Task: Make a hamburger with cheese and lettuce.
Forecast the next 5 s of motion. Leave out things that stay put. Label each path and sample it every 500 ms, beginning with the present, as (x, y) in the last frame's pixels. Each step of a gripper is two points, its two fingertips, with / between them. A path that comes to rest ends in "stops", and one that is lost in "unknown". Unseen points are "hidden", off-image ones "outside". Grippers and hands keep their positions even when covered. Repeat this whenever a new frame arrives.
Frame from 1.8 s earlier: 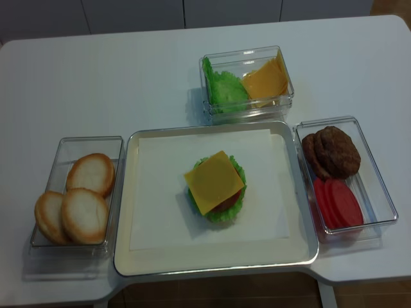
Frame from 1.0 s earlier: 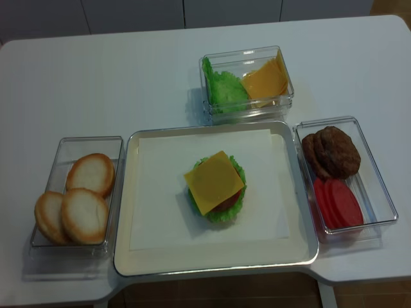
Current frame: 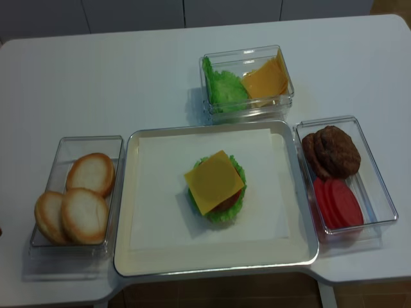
sesame top bun: (55, 218) (55, 218) (55, 218) (55, 218) (55, 218) (55, 218) (55, 218) (56, 218) (57, 218) (55, 216) (51, 202)
toasted bun half: (85, 216) (85, 216) (85, 216) (85, 216) (85, 216) (85, 216) (85, 216) (85, 216) (85, 216) (84, 215) (90, 209)
black robot gripper: (1, 232)/(0, 260) (18, 222)/(7, 250) (35, 211)/(15, 241) (50, 203)/(22, 234) (57, 206)/(30, 235) (58, 205)/(32, 234) (57, 210)/(35, 234) (55, 214)/(40, 230) (52, 217)/(42, 228) (51, 215)/(40, 226) (46, 202)/(35, 212)

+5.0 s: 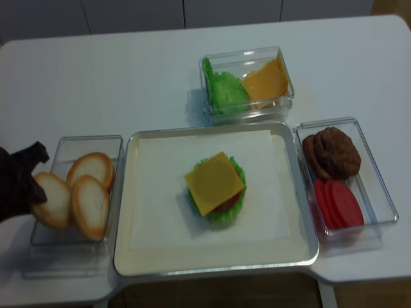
sesame top bun: (51, 200) (24, 175) (24, 161) hidden hidden (215, 151) (214, 157) (212, 164) (211, 167) (211, 169) (213, 171)
toasted bun half: (91, 208) (76, 215) stops
black robot gripper: (45, 200)/(35, 210) (12, 175)/(4, 186) (13, 162)/(6, 175) (79, 150)/(75, 154) (146, 138)/(143, 133) (198, 150)/(197, 142) (217, 169)/(217, 160) (217, 175)/(217, 166) (217, 178)/(217, 170) (216, 180)/(216, 171) (219, 181)/(219, 173)

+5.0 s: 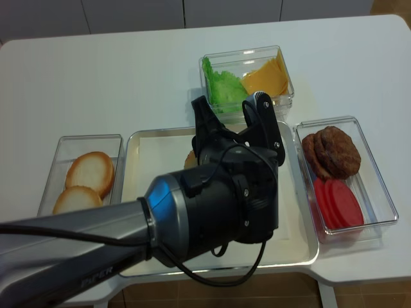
sesame top bun: (213, 171) (215, 172) (217, 174) (217, 174) (218, 176) (219, 178) (221, 180) stops
black robot gripper: (219, 182)/(219, 173) (221, 183)/(221, 175) (222, 184)/(222, 176) (223, 185)/(223, 177) (224, 186)/(224, 178) (225, 188)/(225, 179) (226, 191)/(226, 181) (227, 193)/(227, 178) (228, 196)/(226, 175) (229, 199)/(226, 171) (227, 198)/(224, 166)

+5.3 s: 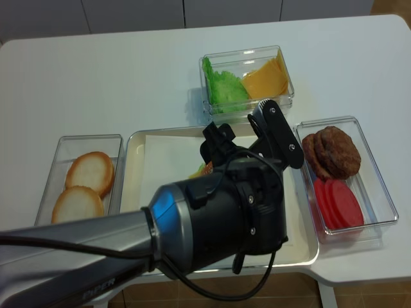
black robot gripper: (226, 195)/(223, 163) (226, 193)/(223, 161) (224, 189)/(221, 157) (220, 183)/(220, 154) (212, 174)/(221, 152) (204, 164)/(221, 149) (151, 141)/(163, 122) (92, 115)/(96, 90) (51, 98)/(50, 69) outside outside

